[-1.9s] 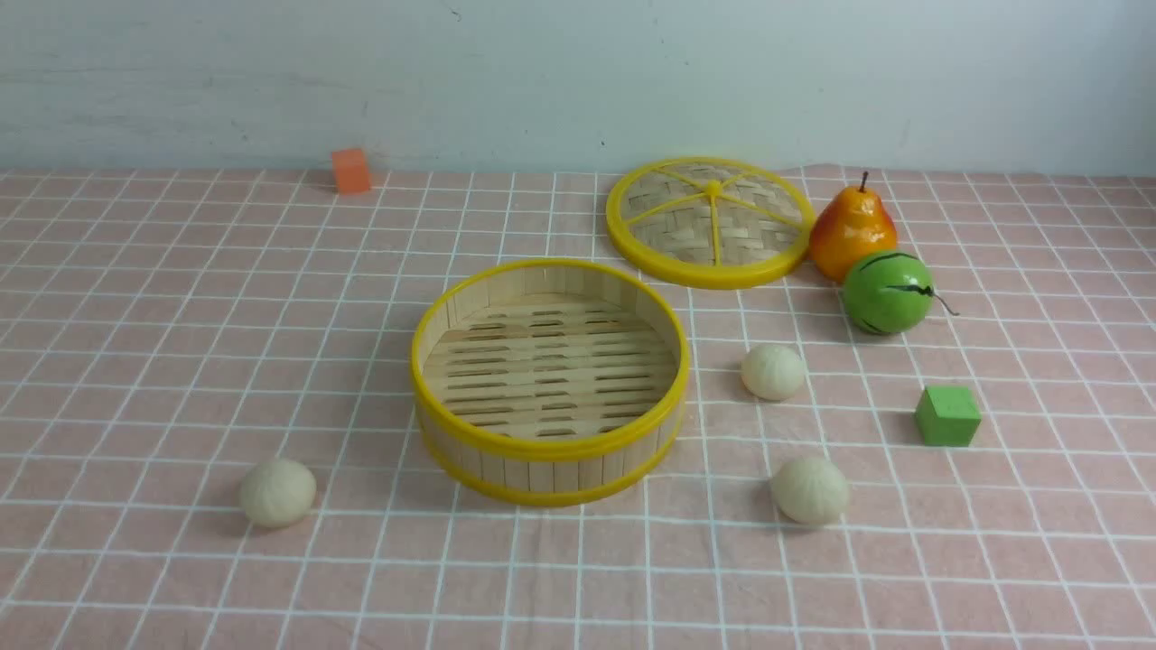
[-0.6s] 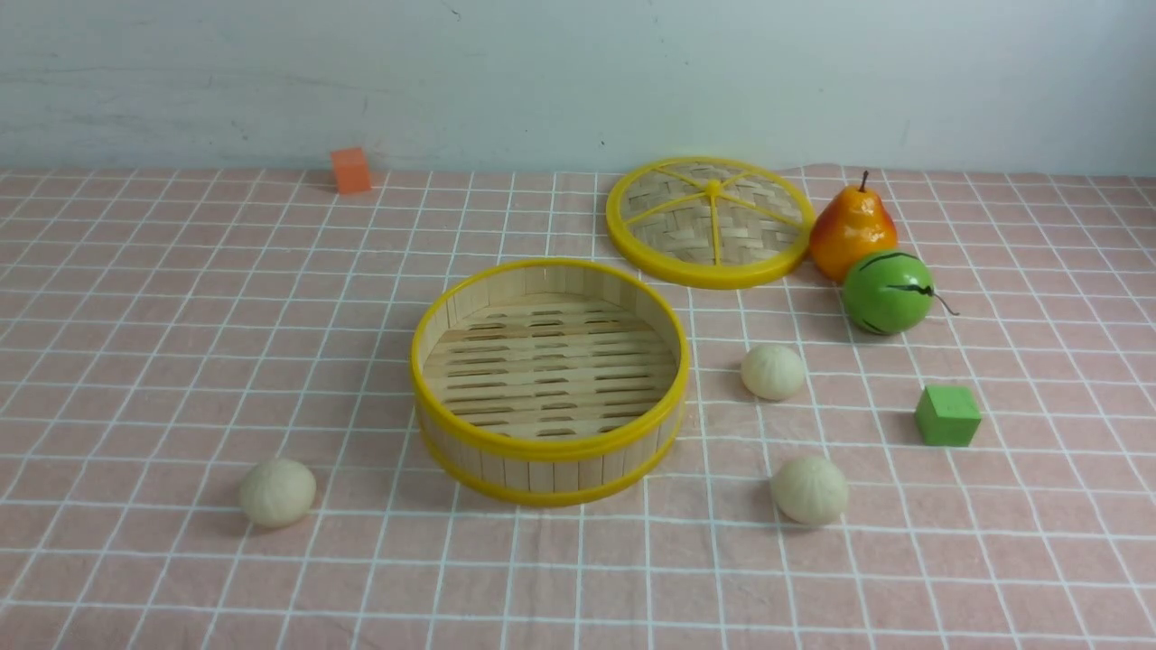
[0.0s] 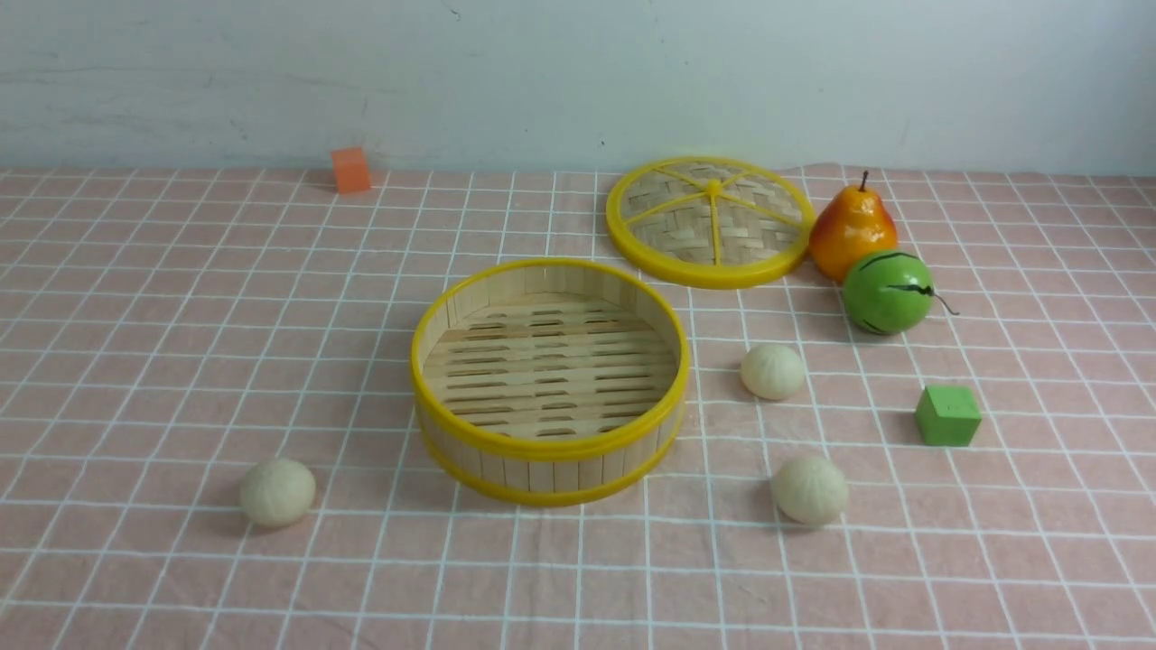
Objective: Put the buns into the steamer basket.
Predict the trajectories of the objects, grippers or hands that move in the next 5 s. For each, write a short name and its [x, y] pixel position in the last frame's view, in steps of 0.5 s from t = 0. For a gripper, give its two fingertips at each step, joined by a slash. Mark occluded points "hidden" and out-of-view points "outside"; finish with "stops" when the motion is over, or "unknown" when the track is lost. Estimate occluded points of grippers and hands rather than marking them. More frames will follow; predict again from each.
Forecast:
white bun: [278, 493] [278, 493] [278, 493] [315, 470] [409, 414] [502, 358] stops
white bun: [809, 489] [809, 489] [809, 489] [809, 489] [809, 489] [809, 489] [797, 430] [686, 337] [600, 382] [565, 401] [565, 401]
white bun: [773, 370] [773, 370] [773, 370] [773, 370] [773, 370] [773, 370] [773, 370] [773, 370] [773, 370] [775, 372] [719, 302]
robot's left gripper: outside [0, 151]/[0, 151] [259, 405]/[269, 403] [268, 477]/[294, 475] [466, 251]/[467, 252] [476, 315]/[532, 323] [322, 285]/[343, 287] [50, 560]/[50, 560] [37, 576]/[37, 576] [38, 539]/[38, 539] [38, 534]/[39, 535]
robot's right gripper: outside outside [1076, 503]/[1078, 502] [1049, 500]/[1052, 500] [1015, 509]/[1018, 508] [923, 543]/[955, 534] [790, 481]/[819, 471] [656, 307]/[659, 304] [550, 404]/[588, 371] [733, 334]/[787, 317] [763, 336]/[766, 334]

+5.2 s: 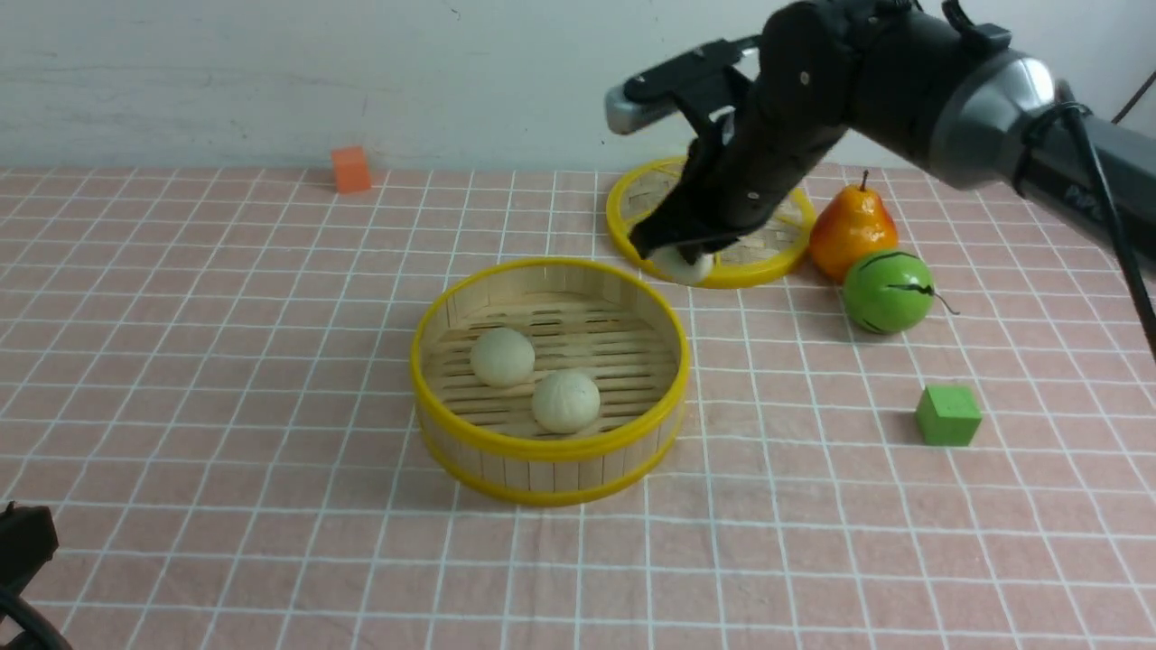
white bun: [681, 255] [594, 320] [589, 338] stops
robot's left gripper: [35, 531]/[35, 531] [37, 525]/[38, 526] [36, 525]/[38, 525] [34, 526]/[39, 526] [33, 526]/[40, 526] [31, 526]/[42, 527] [29, 526]/[43, 527] [28, 527]/[44, 528] [12, 596]/[29, 595] outside outside
robot's right gripper: [688, 249]/[691, 247] [582, 345]/[614, 317] [728, 66]/[785, 34] [837, 411]/[837, 411] outside [1108, 585]/[1109, 584] outside outside stops

